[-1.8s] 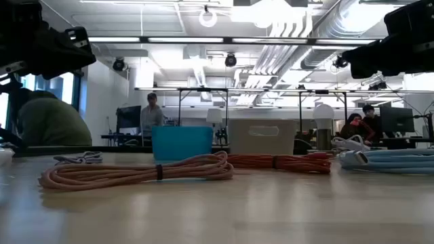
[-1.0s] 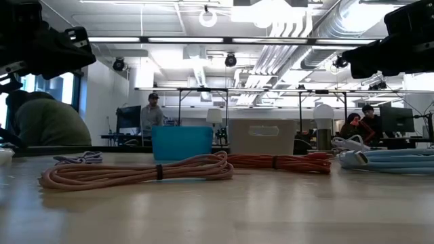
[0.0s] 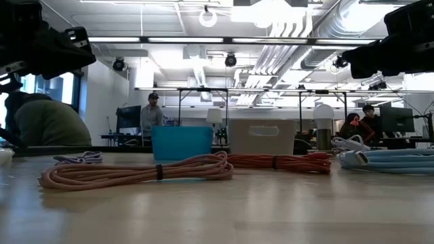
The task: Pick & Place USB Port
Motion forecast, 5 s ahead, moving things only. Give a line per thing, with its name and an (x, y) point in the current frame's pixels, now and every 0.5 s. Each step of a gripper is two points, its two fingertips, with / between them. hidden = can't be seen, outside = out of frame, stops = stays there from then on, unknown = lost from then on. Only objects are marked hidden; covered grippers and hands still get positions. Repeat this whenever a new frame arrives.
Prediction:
light blue coiled cable: (392, 161) (392, 161) (392, 161) (392, 161) (392, 161) (392, 161) (392, 161) (392, 161) (392, 161) (389, 161) (383, 161)
robot's left gripper: (92, 60)/(91, 60) (94, 61)/(93, 61) (97, 63)/(97, 63) (98, 67)/(98, 67) (98, 71)/(98, 71) stops
robot's right gripper: (344, 57)/(344, 57) (343, 51)/(343, 51) (344, 36)/(344, 36) (335, 57)/(335, 57) (328, 65)/(328, 65) (322, 70)/(322, 70) (326, 86)/(323, 88) (353, 96)/(344, 100) (378, 108)/(368, 112) (404, 133)/(385, 136) (405, 158)/(384, 156)

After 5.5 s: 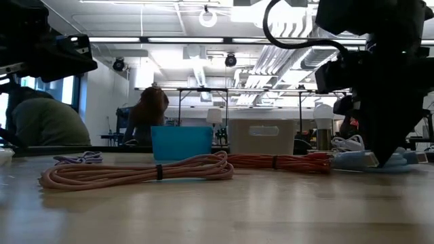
light blue coiled cable: (377, 161) (353, 143) (308, 75) (273, 27) (263, 12) (256, 7) (234, 10) (214, 12) (207, 13) (208, 17) (204, 31)
robot's left gripper: (93, 72)/(93, 72) (93, 72)/(93, 72) (105, 56)/(102, 57) (129, 26)/(113, 21) (176, 11)/(159, 8) (195, 1)/(178, 1) outside outside outside/(186, 1) (193, 10)/(191, 11) (194, 19)/(192, 20)
robot's right gripper: (375, 162)/(374, 162) (349, 150)/(349, 150) (301, 39)/(301, 40) outside outside outside outside outside outside outside outside

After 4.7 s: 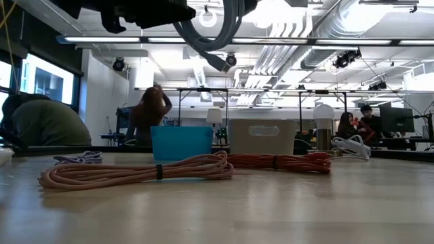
light blue coiled cable: (208, 19) (201, 40) (195, 60) (190, 80) (190, 98) (190, 114) (190, 123) (189, 127) stops
robot's left gripper: (193, 15)/(191, 16) (193, 23)/(192, 24) (180, 53)/(179, 55) (173, 79)/(172, 80) (174, 96)/(174, 96) (176, 114)/(177, 115) (178, 119)/(179, 120) (177, 119)/(178, 122) (193, 98)/(193, 99) (177, 67)/(171, 69) (160, 71)/(147, 73)
robot's right gripper: outside outside (264, 9)/(261, 11) (264, 9)/(261, 12) (265, 9)/(261, 12) (265, 9)/(261, 13) (269, 9)/(263, 14) (269, 8)/(263, 14) (273, 6)/(265, 14) (282, 18)/(280, 18) (331, 15)/(329, 19)

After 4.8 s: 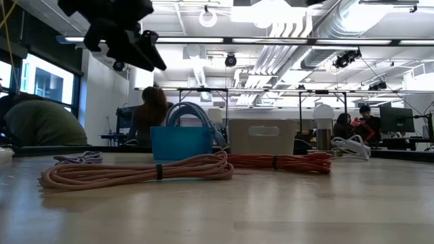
robot's left gripper: (164, 69)/(152, 71) (153, 77)/(138, 80) (110, 96)/(85, 92) (86, 95)/(46, 97) (87, 107)/(51, 114) (88, 139)/(54, 144) (103, 138)/(70, 145) (99, 139)/(64, 146) (103, 151)/(69, 157) (102, 154)/(65, 158) (97, 159)/(64, 161)
robot's right gripper: (312, 3)/(310, 6) (334, 52)/(334, 54) (325, 37)/(320, 42) (326, 34)/(320, 42) (323, 25)/(319, 37) (313, 29)/(311, 42) (308, 32)/(306, 45) stops

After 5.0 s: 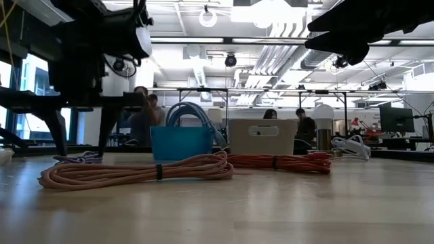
purple bundled cable: (79, 159) (83, 158) (118, 149) (145, 77) (170, 36) (201, 14) (206, 16) (210, 18) (212, 19) (218, 24) (225, 28)
robot's left gripper: (97, 159)/(64, 161) (79, 178)/(75, 178) (119, 156)/(117, 157) (145, 81)/(143, 82) (178, 9)/(177, 9) outside outside outside outside outside outside
robot's right gripper: (309, 29)/(306, 44) (309, 29)/(306, 44) (310, 27)/(306, 43) (313, 27)/(307, 40) (311, 21)/(304, 30) (307, 14)/(302, 22) outside outside outside outside outside

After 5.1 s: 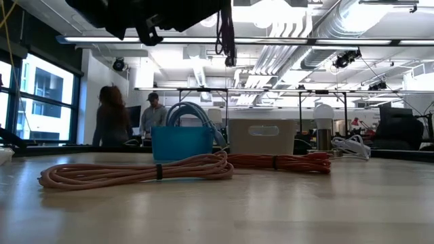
purple bundled cable: (226, 29) (227, 29) (222, 34) (224, 37) (241, 34) (273, 27) (266, 45) (264, 65) (269, 85) (267, 105) (266, 120)
robot's left gripper: (226, 1)/(226, 1) (227, 0)/(226, 1) (225, 5)/(224, 6) (227, 10)/(224, 11) (220, 24)/(205, 29) (190, 33)/(165, 35) (182, 32)/(154, 31) (182, 32)/(155, 31) (190, 24)/(164, 24) (192, 28)/(168, 28) (195, 40)/(175, 43)
robot's right gripper: outside outside outside outside outside outside (239, 26)/(239, 26) (244, 55)/(244, 55) (248, 71)/(248, 71) (244, 85)/(244, 85) (244, 88)/(246, 90)

